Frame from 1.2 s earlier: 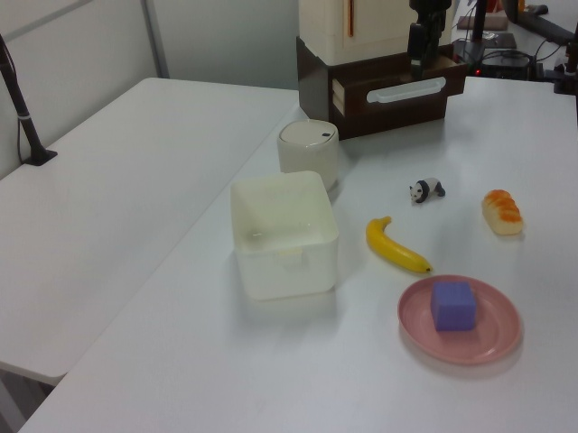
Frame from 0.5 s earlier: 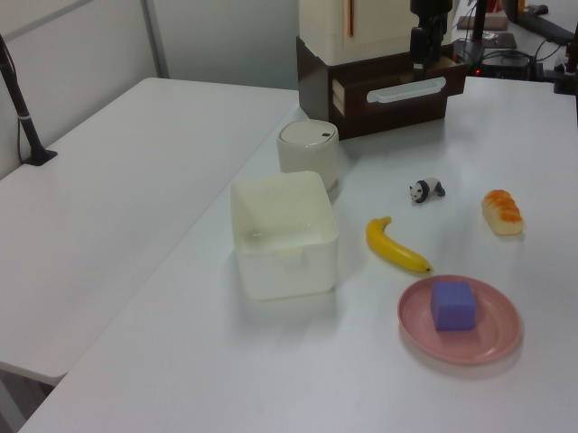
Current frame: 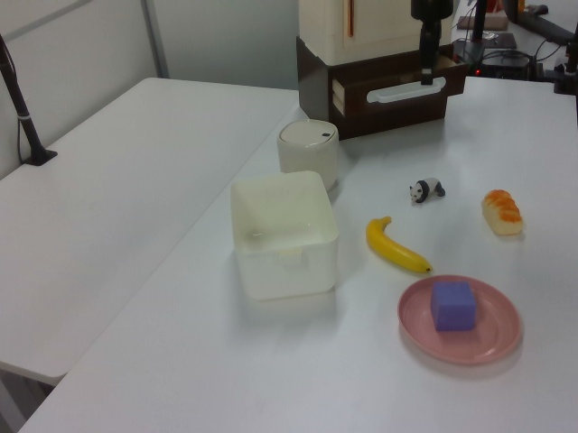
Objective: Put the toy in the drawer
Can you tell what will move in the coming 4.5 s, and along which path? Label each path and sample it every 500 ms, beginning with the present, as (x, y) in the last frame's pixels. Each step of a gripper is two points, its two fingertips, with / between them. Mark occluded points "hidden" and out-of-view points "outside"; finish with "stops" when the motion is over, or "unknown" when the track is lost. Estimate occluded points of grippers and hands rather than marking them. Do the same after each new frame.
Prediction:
panda toy: (426, 189) (426, 189) (426, 189) (426, 189) (422, 180) (409, 102) (405, 49) (400, 58) (399, 72) (402, 73)
gripper: (431, 66)/(427, 84) (438, 92)/(450, 109) (438, 132)/(454, 153) (425, 170)/(441, 190) (425, 186)/(433, 195) (405, 100)/(411, 110) (408, 37)/(413, 48) (399, 48)/(403, 61) (395, 45)/(402, 66) (391, 70)/(391, 91)

